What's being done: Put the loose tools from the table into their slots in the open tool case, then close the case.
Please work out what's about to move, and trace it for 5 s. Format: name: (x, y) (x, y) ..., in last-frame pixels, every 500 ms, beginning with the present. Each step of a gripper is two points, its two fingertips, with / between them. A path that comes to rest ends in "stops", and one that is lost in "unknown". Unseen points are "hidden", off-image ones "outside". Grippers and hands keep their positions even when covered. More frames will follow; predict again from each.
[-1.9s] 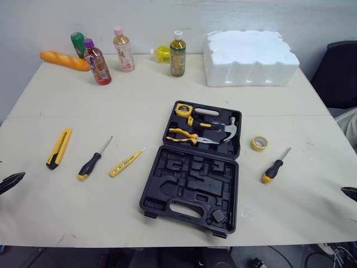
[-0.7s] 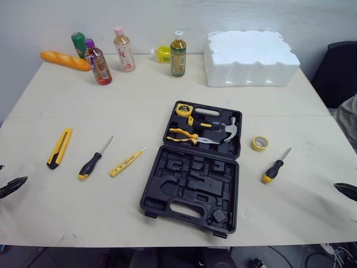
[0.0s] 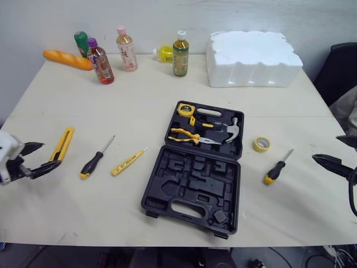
left gripper: (45, 144)/(62, 161) (150, 131)/(151, 133) (167, 138)/(167, 140) (165, 143)/(165, 146) (158, 148)/(158, 151) (155, 151)/(155, 153) (77, 159)/(86, 165) (0, 166)/(17, 176) (38, 160)/(59, 173) (81, 159)/(100, 172) (95, 161)/(104, 168)
right gripper: (312, 156)/(336, 137) (266, 157)/(269, 155) (252, 165)/(254, 162) (242, 161)/(243, 159) (232, 155)/(233, 153) (231, 159)/(233, 156) outside outside (288, 161)/(302, 142) (211, 164)/(217, 134) (190, 166)/(192, 133)

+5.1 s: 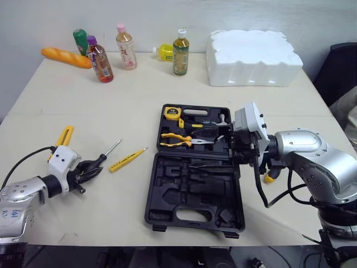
black tool case: (195, 171) (200, 172) (200, 172) (200, 171) (200, 171) (200, 171) (201, 171) (200, 171) (202, 172) stops
black and yellow screwdriver: (96, 161) (128, 143) (181, 151) (191, 158) (191, 158) (189, 160) (189, 161) (189, 161) (191, 163) (191, 165) (190, 166)
black and yellow screwdriver: (277, 167) (283, 171) (284, 170) (283, 169) (283, 169) (283, 169) (284, 170) (283, 169) (284, 171) (282, 173) (282, 174)
yellow voltage tester pen: (127, 160) (133, 158) (133, 157) (132, 157) (132, 157) (132, 157) (134, 157) (133, 157) (137, 158) (139, 160) (139, 161)
left gripper: (96, 161)/(103, 167) (122, 140)/(130, 152) (176, 146)/(174, 156) (187, 154)/(184, 162) (187, 152)/(183, 164) (189, 150)/(180, 170) (189, 151)/(187, 171) (191, 158)/(188, 164) (192, 161)/(190, 164) (190, 163)/(187, 166) (187, 163)/(184, 166)
right gripper: (189, 166)/(191, 133) (214, 174)/(223, 144) (239, 188)/(252, 160) (244, 189)/(259, 163) (242, 187)/(258, 161) (238, 188)/(253, 163) (235, 187)/(250, 162) (233, 186)/(249, 161) (231, 191)/(245, 165) (230, 195)/(244, 171) (237, 193)/(252, 171)

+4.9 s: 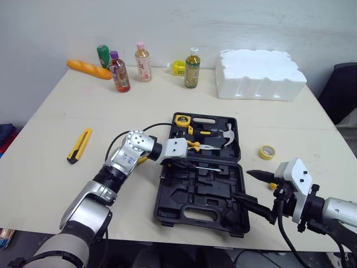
black tool case: (203, 175) (199, 174) (200, 173) (201, 172) (200, 172) (196, 170) stops
black and yellow screwdriver: (191, 166) (189, 165) (189, 163) (190, 163) (189, 163) (185, 162) stops
black and yellow screwdriver: (282, 175) (282, 173) (284, 173) (285, 173) (285, 172) (282, 167) (278, 165) (279, 162) (282, 146) (243, 156) (212, 170)
yellow voltage tester pen: (140, 161) (133, 160) (134, 159) (135, 158) (134, 158) (130, 159) (127, 160) (128, 160) (128, 159) (130, 158) (131, 158)
left gripper: (191, 165)/(188, 167) (170, 156)/(170, 160) (94, 164)/(105, 168) (40, 165)/(60, 171) (94, 146)/(105, 162) (169, 141)/(164, 172) (203, 138)/(194, 176) (204, 140)/(196, 178) (204, 138)/(197, 177) (178, 144)/(172, 178) (163, 152)/(158, 183)
right gripper: (232, 195)/(247, 172) (254, 188)/(273, 169) (304, 192)/(320, 177) (337, 194)/(354, 184) (304, 185)/(331, 182) (276, 171)/(300, 176) (269, 161)/(282, 164) (270, 161)/(283, 163) (277, 154)/(287, 151) (246, 166)/(251, 157) (219, 176)/(221, 167)

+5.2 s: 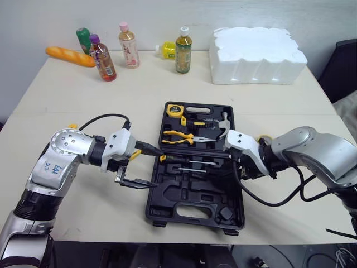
left gripper: (164, 154)/(159, 185) (165, 152)/(161, 183) (167, 151)/(162, 181) (170, 151)/(165, 183) (174, 148)/(169, 181) (175, 148)/(170, 181) (177, 150)/(173, 181) (135, 152)/(139, 172) (41, 161)/(52, 170) (2, 173)/(11, 183) (8, 165)/(31, 172)
right gripper: (215, 176)/(218, 168) (214, 176)/(216, 167) (212, 176)/(215, 167) (211, 175)/(213, 151) (202, 169)/(203, 156) (198, 167)/(199, 164) (200, 169)/(201, 165) (232, 164)/(238, 157) (307, 160)/(318, 148) (346, 166)/(356, 153) (339, 159)/(356, 146)

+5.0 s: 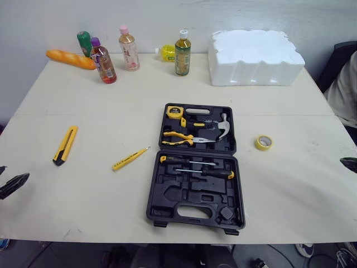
yellow voltage tester pen: (130, 159) (130, 158) (130, 158) (132, 156) (138, 151) (156, 159) (178, 173) (182, 176) stops
left gripper: (6, 166)/(30, 174) (58, 161)/(76, 172) (111, 157)/(124, 172) (126, 153)/(135, 168) (131, 148)/(134, 158) (150, 156)/(150, 165) (174, 169)/(171, 178) (177, 171)/(174, 180) stops
right gripper: (340, 160)/(356, 147) (281, 164)/(295, 142) (219, 169)/(228, 137) (201, 171)/(208, 137) (202, 170)/(211, 138) (207, 179)/(217, 147) (213, 190)/(225, 161) (215, 195)/(227, 165) (215, 197)/(228, 166) stops

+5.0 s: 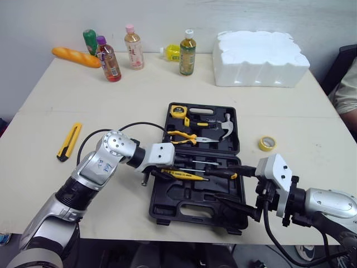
left gripper: (179, 170)/(176, 180) (182, 172)/(180, 180) (184, 174)/(183, 180) (181, 174)/(179, 178) (183, 171)/(180, 175) (184, 173)/(181, 177) (184, 175)/(181, 179) (183, 176)/(180, 180) stops
right gripper: (214, 196)/(227, 168) (215, 197)/(227, 169) (215, 198)/(227, 170) (215, 198)/(227, 170) (215, 199)/(227, 171) (215, 200)/(228, 173) (216, 200)/(229, 173) (217, 202)/(229, 175) (217, 205)/(230, 179) (217, 205)/(231, 179) (216, 202)/(230, 177)

